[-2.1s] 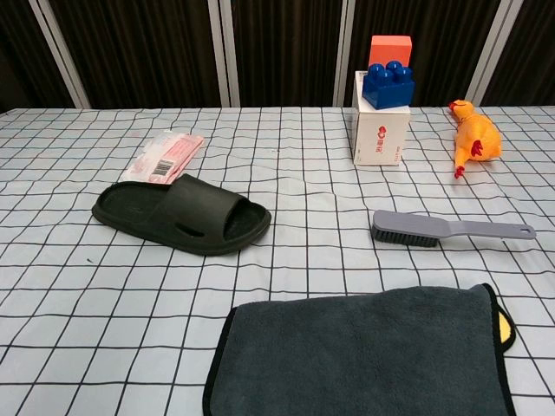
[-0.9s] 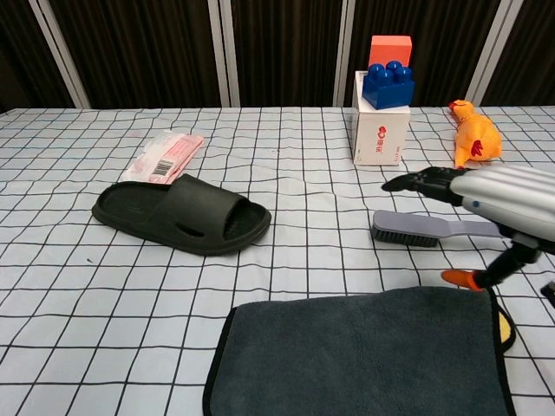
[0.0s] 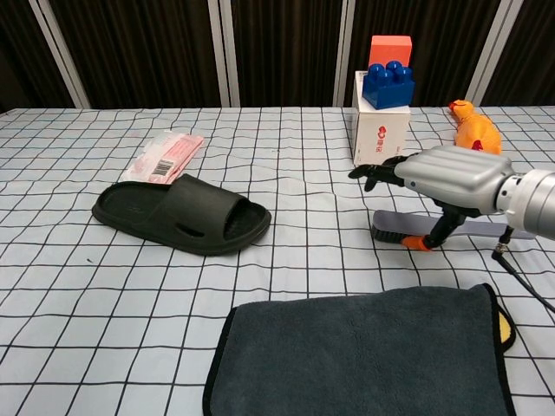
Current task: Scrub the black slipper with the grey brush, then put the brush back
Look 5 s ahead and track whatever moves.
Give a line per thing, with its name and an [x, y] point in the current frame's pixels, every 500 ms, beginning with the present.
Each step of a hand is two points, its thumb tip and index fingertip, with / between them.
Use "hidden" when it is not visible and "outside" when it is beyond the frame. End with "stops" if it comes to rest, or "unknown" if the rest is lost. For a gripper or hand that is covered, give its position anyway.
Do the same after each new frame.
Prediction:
grey brush: [447, 228] [447, 228] [447, 228] [447, 228] [446, 229] [447, 230] [441, 231] [435, 231] [428, 226] [415, 197] [369, 180]
right robot hand: [402, 241]/[349, 175] [417, 238]/[378, 196] [429, 240]/[396, 207] [440, 239]/[412, 212] [438, 241]/[409, 215] [441, 238]/[419, 217] [436, 241]/[414, 218] [431, 243]/[409, 219] [426, 237]/[412, 217] [414, 208]/[436, 198] [368, 191]/[392, 179]

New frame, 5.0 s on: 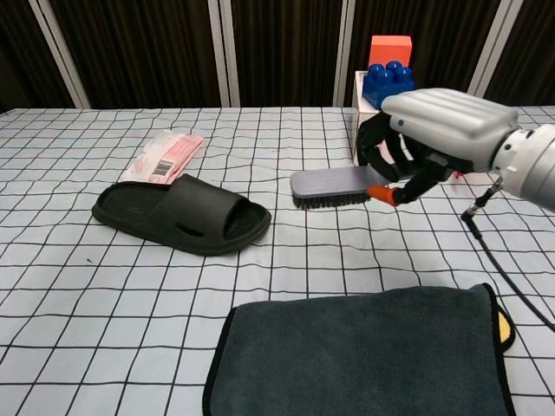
grey brush: [369, 180] [304, 187] [274, 183] [238, 174] [242, 179] [267, 191] [267, 195] [251, 203] [274, 195] [301, 181] [377, 171]
black slipper: [182, 216] [182, 216] [182, 216] [193, 216] [198, 220] [195, 224] [193, 225] [193, 226] [193, 228] [192, 229] [186, 232]
left robot hand: outside [0, 224]/[16, 169] [27, 234]/[73, 187] [66, 249]/[115, 203] [74, 256]/[123, 209] [68, 258]/[118, 210] [67, 258]/[117, 210] [67, 257]/[118, 210] [64, 255]/[116, 205] [56, 250]/[111, 191] [16, 247]/[85, 154]
right robot hand: [368, 191]/[392, 179] [297, 197]/[318, 185] [262, 191]/[281, 180] [227, 181]/[247, 171] [229, 187]/[249, 177] [252, 199]/[270, 190] [253, 204]/[271, 195] [237, 211]/[255, 203] [258, 203]/[276, 195] [283, 189]/[302, 181] [361, 179]/[383, 171]

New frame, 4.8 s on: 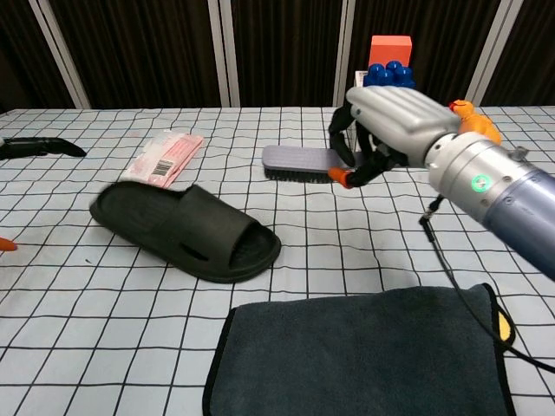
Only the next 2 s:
grey brush: [344, 164] [425, 181] [466, 216] [459, 231] [455, 233]
right robot hand: [330, 172]/[351, 164] [408, 189]/[431, 182] [451, 223]/[465, 210] [450, 240]/[426, 192] [465, 249]/[425, 171]

